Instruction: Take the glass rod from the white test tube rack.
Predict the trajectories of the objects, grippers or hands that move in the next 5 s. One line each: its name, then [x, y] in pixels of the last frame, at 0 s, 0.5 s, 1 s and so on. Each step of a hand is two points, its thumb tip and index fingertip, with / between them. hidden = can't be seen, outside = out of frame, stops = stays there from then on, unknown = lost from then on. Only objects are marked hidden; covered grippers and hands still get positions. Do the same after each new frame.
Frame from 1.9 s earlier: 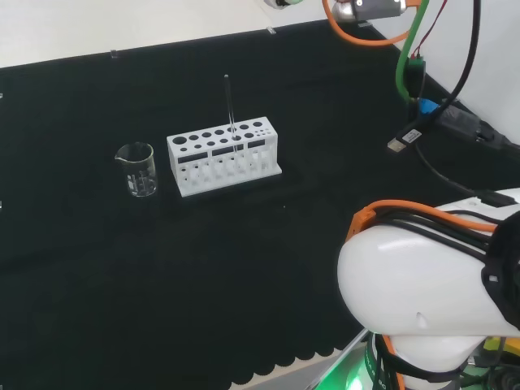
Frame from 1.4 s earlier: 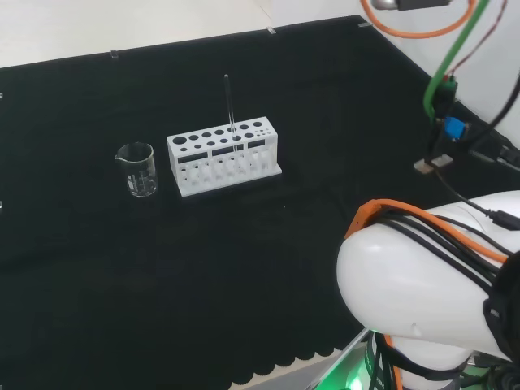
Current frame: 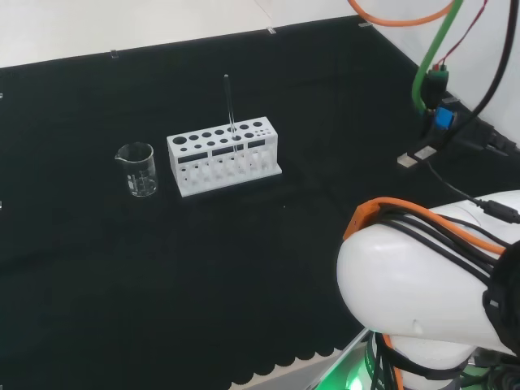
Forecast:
five-fingered robot hand: outside outside outside outside outside outside [208, 39]/[212, 3] [210, 49]/[214, 14] [212, 60]/[214, 27] [212, 75]/[214, 45] [212, 89]/[214, 62]

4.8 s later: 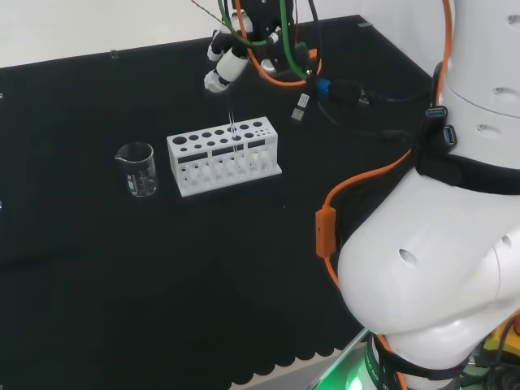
clear glass rod: [232, 124] [232, 124] [232, 124] [233, 124] [234, 123] [235, 121] [236, 113] [236, 102] [238, 93] [239, 87] [232, 84]
five-fingered robot hand: [212, 84]/[214, 55] [212, 94]/[214, 69] [213, 104]/[214, 81] [221, 108]/[219, 92] [230, 102]/[225, 92] [234, 96]/[228, 88] [234, 86]/[228, 78] [235, 75]/[229, 66] [238, 65]/[231, 56] [238, 57]/[231, 48] [230, 52]/[223, 42]

